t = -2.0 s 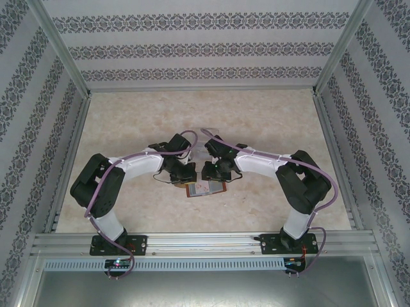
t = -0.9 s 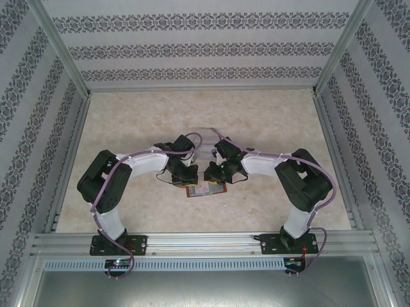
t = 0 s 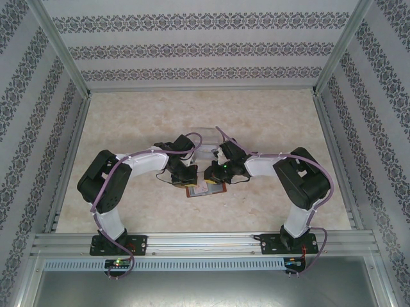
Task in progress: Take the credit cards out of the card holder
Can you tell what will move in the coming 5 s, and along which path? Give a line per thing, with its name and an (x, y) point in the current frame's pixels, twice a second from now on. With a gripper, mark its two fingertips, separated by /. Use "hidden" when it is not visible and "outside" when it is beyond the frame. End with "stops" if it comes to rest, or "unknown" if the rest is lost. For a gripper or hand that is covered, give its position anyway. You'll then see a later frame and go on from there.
pale pink patterned card: (201, 183) (204, 181) (211, 182) (212, 182) (211, 182) (210, 182) (211, 180) (213, 175) stops
robot's left gripper: (196, 184)/(197, 184) (196, 184)/(196, 184) (196, 184)/(196, 184) (196, 184)/(196, 184) (196, 184)/(196, 184) (196, 184)/(196, 184) (195, 181)/(196, 181) (195, 179)/(196, 179) (192, 180)/(193, 180) (196, 178)/(196, 178) (208, 171)/(208, 171)
robot's right gripper: (202, 181)/(204, 181) (208, 179)/(208, 179) (215, 179)/(216, 179) (215, 178)/(217, 178) (212, 179)/(214, 179) (212, 179)/(213, 180) (212, 176)/(213, 176) (212, 170)/(213, 170) (218, 165)/(219, 164) (222, 164)/(224, 164) (220, 174)/(222, 175)

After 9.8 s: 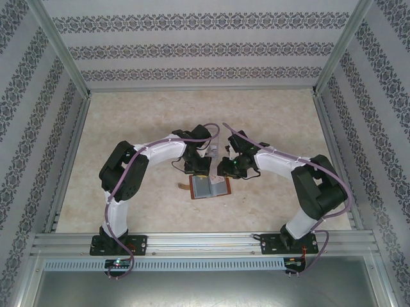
pale pink patterned card: (217, 173) (216, 172) (216, 171) (216, 171) (216, 170) (217, 165) (216, 151) (209, 138) (205, 136) (204, 139) (204, 139)
robot's left gripper: (208, 175)/(208, 175) (209, 175)/(209, 175) (209, 176)/(209, 176) (209, 176)/(209, 176) (209, 176)/(210, 176) (209, 171)/(209, 171) (196, 168)/(197, 168) (182, 177)/(184, 177) (180, 179)/(181, 178) stops
robot's right gripper: (218, 175)/(223, 176) (217, 177)/(222, 178) (216, 177)/(220, 178) (218, 177)/(220, 178) (216, 174)/(217, 174) (219, 172)/(219, 172) (222, 156)/(222, 156) (217, 137)/(217, 137) (212, 135)/(212, 135) (210, 140)/(210, 139) (210, 138)/(210, 138)

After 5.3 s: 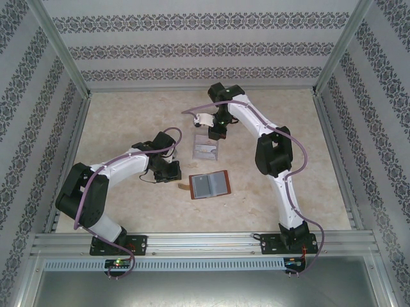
brown leather card holder: (210, 185) (210, 185) (210, 185) (210, 185) (210, 185) (210, 185) (210, 185) (217, 184) (220, 184) (217, 184) (215, 184)
black card: (201, 186) (201, 186) (201, 186) (201, 186) (201, 186) (202, 186) (203, 186) (211, 186) (213, 185) (211, 185) (209, 185)
robot's left gripper: (179, 178)/(181, 178) (179, 178)/(181, 178) (180, 176)/(182, 176) (186, 173)/(188, 173) (192, 178)/(192, 178) (190, 183)/(190, 183) (190, 183)/(190, 183) (190, 183)/(190, 183) (190, 183)/(190, 183) (190, 183)/(190, 183) (196, 182)/(196, 182)
robot's right gripper: (210, 139)/(210, 139) (211, 145)/(211, 143) (212, 136)/(213, 133) (212, 139)/(215, 136) (205, 166)/(209, 165) (194, 184)/(200, 185) (194, 188)/(202, 188) (201, 187)/(212, 187) (208, 188)/(220, 187) (211, 188)/(218, 187) (206, 186)/(211, 186)

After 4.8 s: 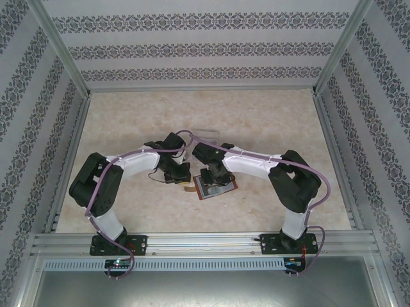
robot's left gripper: (190, 181)/(190, 181) (201, 184)/(201, 184) (200, 184)/(200, 184) (200, 184)/(200, 184) (200, 184)/(200, 184) (200, 184)/(200, 184) (197, 183)/(197, 183) (194, 179)/(194, 179) (201, 180)/(201, 180) stops
robot's right gripper: (208, 187)/(213, 186) (206, 186)/(212, 185) (216, 185)/(226, 183) (229, 179)/(238, 178) (228, 175)/(235, 175) (211, 177)/(215, 177) (217, 184)/(221, 185) (215, 188)/(219, 189) (209, 181)/(213, 183) (206, 183)/(211, 184) (206, 183)/(209, 184)

